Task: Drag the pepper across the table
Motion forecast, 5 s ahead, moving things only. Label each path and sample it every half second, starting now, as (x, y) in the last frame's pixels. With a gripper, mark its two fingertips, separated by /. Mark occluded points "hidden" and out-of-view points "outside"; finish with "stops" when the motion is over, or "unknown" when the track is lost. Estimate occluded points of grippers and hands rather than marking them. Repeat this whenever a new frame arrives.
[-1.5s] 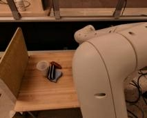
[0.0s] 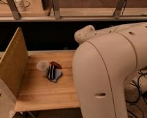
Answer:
robot's right gripper: (77, 59)/(91, 55) (77, 59)/(91, 55) (73, 60)/(85, 52) (65, 60)/(74, 50) (62, 61)/(71, 51) (59, 63)/(67, 54) (60, 62)/(68, 53) (60, 64)/(67, 55) (57, 67)/(64, 58) (57, 65)/(62, 55) (57, 65)/(61, 55)

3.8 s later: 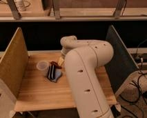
blue-grey cloth: (55, 76) (55, 76) (55, 76) (55, 76) hidden hidden hidden hidden hidden hidden (60, 76)
white labelled bottle: hidden hidden hidden (88, 71) (88, 71) (88, 71) (88, 71) (88, 71) (88, 71) (88, 73) (89, 76)
robot's right gripper: (58, 66)/(65, 57) (57, 66)/(63, 58) (57, 64)/(62, 55) (54, 66)/(59, 56) (53, 68)/(57, 58) (52, 69)/(55, 61) (53, 66)/(53, 64) (58, 63)/(58, 63) (62, 64)/(62, 63) (68, 61)/(69, 61) (74, 61)/(74, 60)

